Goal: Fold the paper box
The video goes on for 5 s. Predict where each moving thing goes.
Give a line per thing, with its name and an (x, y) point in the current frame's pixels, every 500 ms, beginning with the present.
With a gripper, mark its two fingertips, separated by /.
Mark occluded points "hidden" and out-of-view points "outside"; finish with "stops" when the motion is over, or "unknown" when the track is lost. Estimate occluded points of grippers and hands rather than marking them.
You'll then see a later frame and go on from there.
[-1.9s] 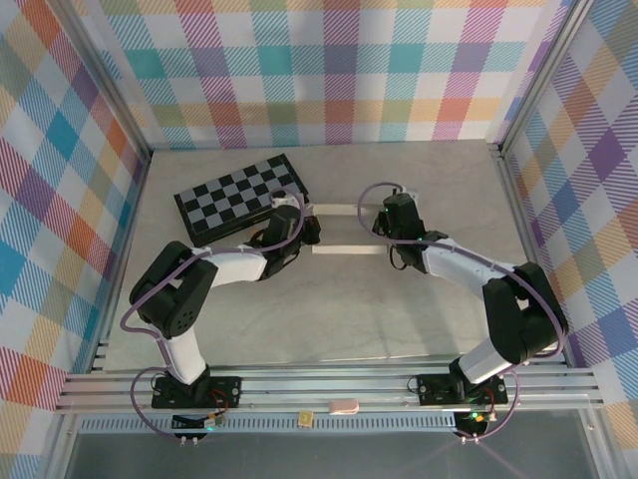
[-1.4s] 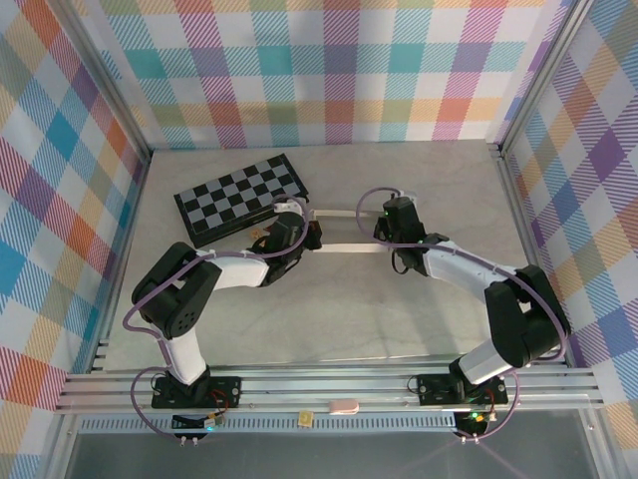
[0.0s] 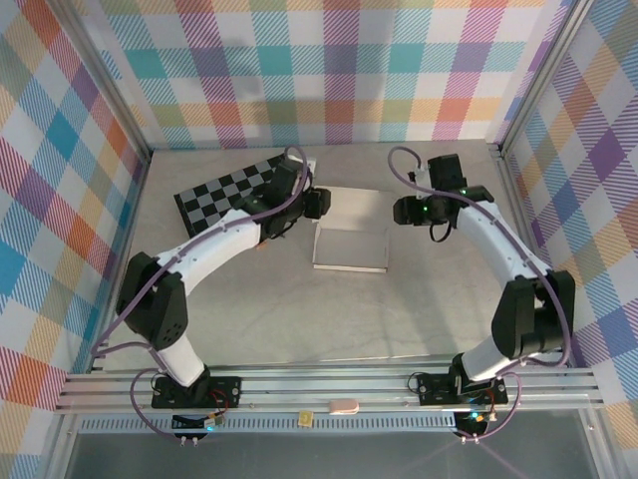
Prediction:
beige paper box: (353, 232) (353, 232) (354, 231) (353, 220) (355, 217) (358, 215) (360, 215) (362, 216) stops
robot's left gripper: (307, 194)/(324, 197) (309, 202)/(320, 206) (318, 204)/(318, 204) (319, 195)/(319, 195) (321, 196)/(321, 196) (323, 203)/(323, 203) (324, 208)/(324, 208) (327, 209)/(327, 209) (327, 208)/(327, 208) (327, 208)/(327, 208) (322, 219)/(331, 220)
robot's right gripper: (399, 214)/(415, 213) (393, 210)/(401, 208) (395, 209)/(395, 209) (390, 200)/(390, 200) (389, 199)/(389, 199) (391, 206)/(391, 206) (393, 210)/(394, 210) (389, 216)/(404, 222) (373, 197)/(377, 214) (367, 192)/(368, 205) (369, 210)/(369, 211)

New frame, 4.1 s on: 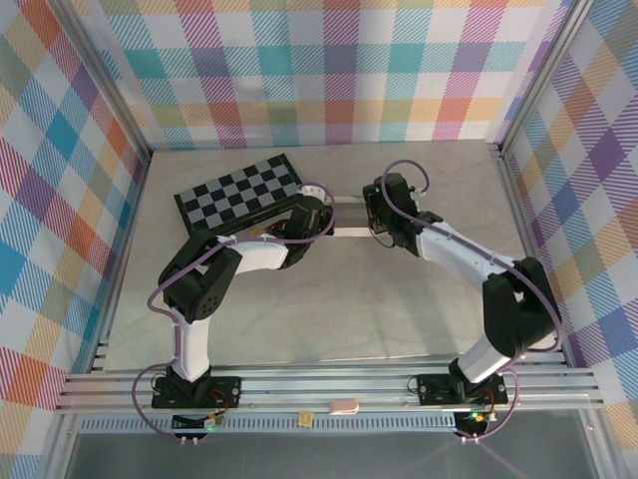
beige paper box: (363, 217) (363, 218) (364, 220) (365, 223) (368, 227) (369, 227) (370, 226) (374, 226) stops
robot's left gripper: (327, 208)/(327, 208) (328, 208)/(328, 208) (320, 228)/(331, 229) (312, 234)/(326, 232) (314, 213)/(326, 206) (322, 227)/(334, 220) (332, 222)/(342, 215) (335, 223)/(343, 218) stops
robot's right gripper: (369, 192)/(373, 208) (367, 195)/(368, 204) (370, 217)/(370, 217) (370, 222)/(370, 225) (379, 231)/(382, 243) (386, 218)/(395, 237) (387, 219)/(397, 235) (423, 171)/(434, 183) (405, 195)/(414, 202) (402, 214)/(409, 221) (404, 216)/(410, 221)

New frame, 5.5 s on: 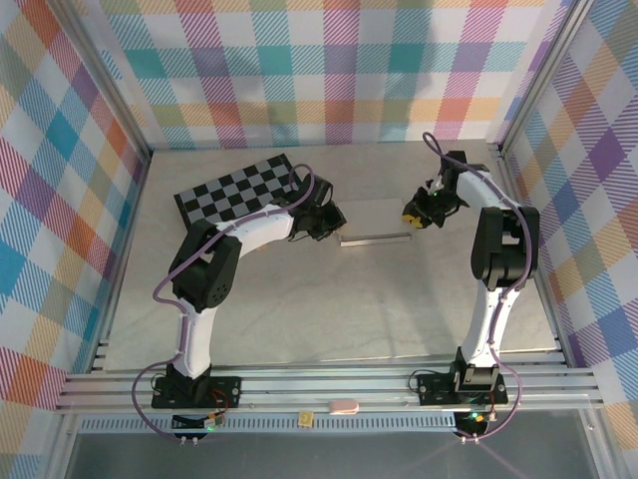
beige paper box: (375, 223) (373, 225) (373, 224) (373, 223) (371, 223) (367, 226) (365, 228) (358, 238) (349, 253) (345, 250) (341, 247)
robot's left gripper: (340, 227)/(343, 224) (338, 230)/(342, 228) (321, 238)/(333, 233) (325, 221)/(338, 215) (331, 222)/(341, 218) (332, 225)/(337, 224) (332, 227)/(336, 226) (318, 247)/(319, 246) (311, 255)/(311, 255) (309, 253)/(309, 253) (303, 250)/(303, 250)
robot's right gripper: (403, 219)/(407, 222) (403, 227)/(406, 229) (403, 233)/(406, 234) (405, 233)/(408, 234) (405, 229)/(408, 231) (402, 225)/(414, 231) (397, 230)/(402, 234) (385, 248)/(389, 251) (376, 250)/(387, 259) (372, 246)/(382, 257) (362, 247)/(371, 258)

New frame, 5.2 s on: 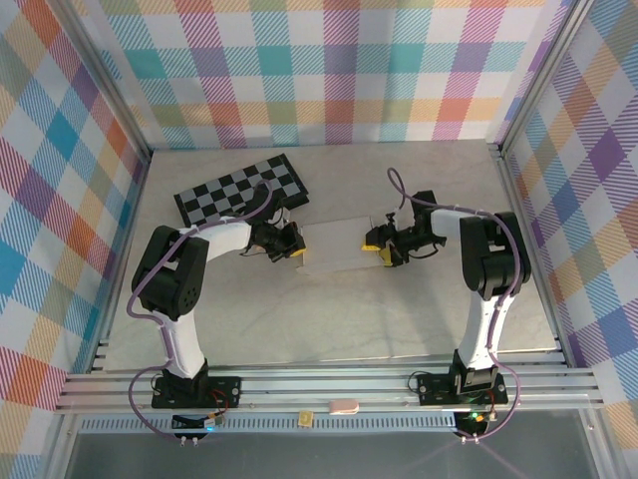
beige paper box: (339, 245) (343, 245) (346, 245) (351, 245) (355, 245) (358, 243) (362, 242) (351, 256) (345, 263) stops
robot's left gripper: (303, 250)/(303, 250) (297, 248)/(301, 245) (310, 224)/(321, 229) (313, 239)/(323, 259) (323, 242)/(330, 264) (331, 246)/(335, 255) (333, 246)/(336, 254) (326, 254)/(329, 262) (321, 264)/(324, 272) stops
robot's right gripper: (362, 248)/(371, 259) (356, 241)/(361, 248) (363, 231)/(366, 239) (372, 237)/(376, 245) (374, 239)/(377, 248) (376, 238)/(379, 247) (379, 228)/(386, 250) (410, 219)/(423, 236) (392, 233)/(406, 235) (389, 239)/(403, 236) (387, 241)/(400, 237)

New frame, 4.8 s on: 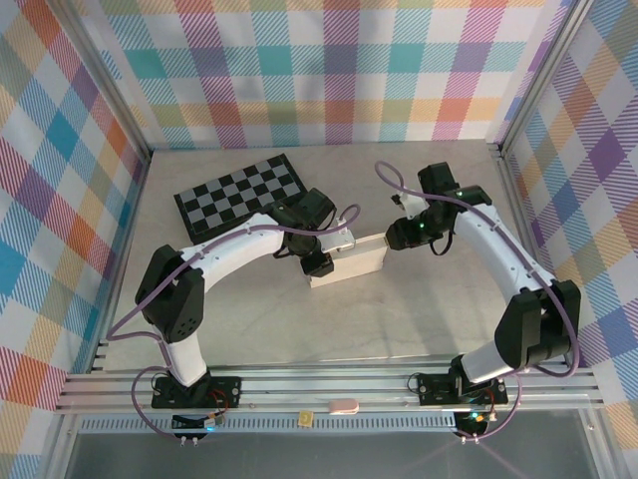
robot's left gripper: (322, 259)/(326, 269) (323, 259)/(326, 269) (323, 260)/(327, 269) (323, 259)/(327, 269) (323, 259)/(327, 269) (319, 257)/(324, 267) (319, 256)/(324, 267) (319, 256)/(324, 266) (314, 237)/(326, 251) (302, 232)/(317, 244) (303, 246)/(320, 268)
robot's right gripper: (391, 243)/(403, 239) (384, 240)/(394, 236) (386, 237)/(391, 235) (387, 238)/(390, 237) (386, 237)/(386, 237) (383, 237)/(383, 237) (381, 233)/(381, 233) (382, 241)/(382, 241) (384, 240)/(384, 240) (382, 235)/(382, 235) (379, 236)/(379, 236)

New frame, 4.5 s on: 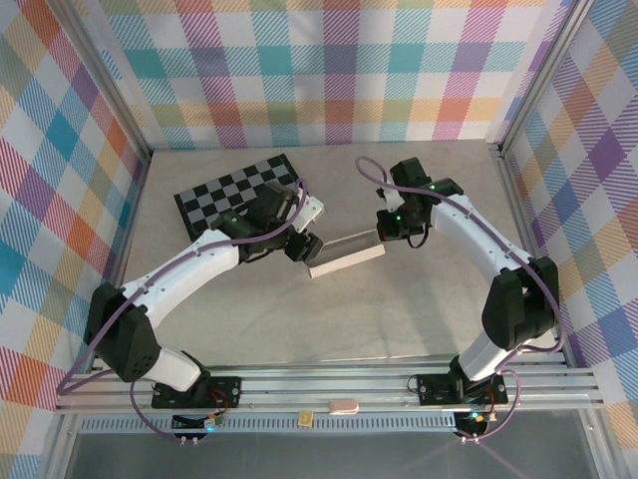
beige paper box: (345, 252) (341, 251) (338, 249) stops
robot's left gripper: (303, 232)/(317, 244) (303, 247)/(320, 268) (313, 236)/(328, 270) (295, 220)/(320, 236) (264, 226)/(286, 217) (287, 244)/(301, 234) (296, 244)/(305, 237) (296, 252)/(303, 247) (287, 256)/(302, 249) (295, 251)/(305, 247) (300, 251)/(303, 250)
robot's right gripper: (382, 235)/(382, 235) (379, 236)/(379, 236) (377, 238)/(377, 238) (380, 269)/(380, 269) (380, 223)/(394, 224) (366, 226)/(377, 232) (363, 236)/(370, 239) (364, 245)/(367, 246) (368, 252)/(372, 254) (368, 253)/(374, 254) (375, 241)/(386, 247)

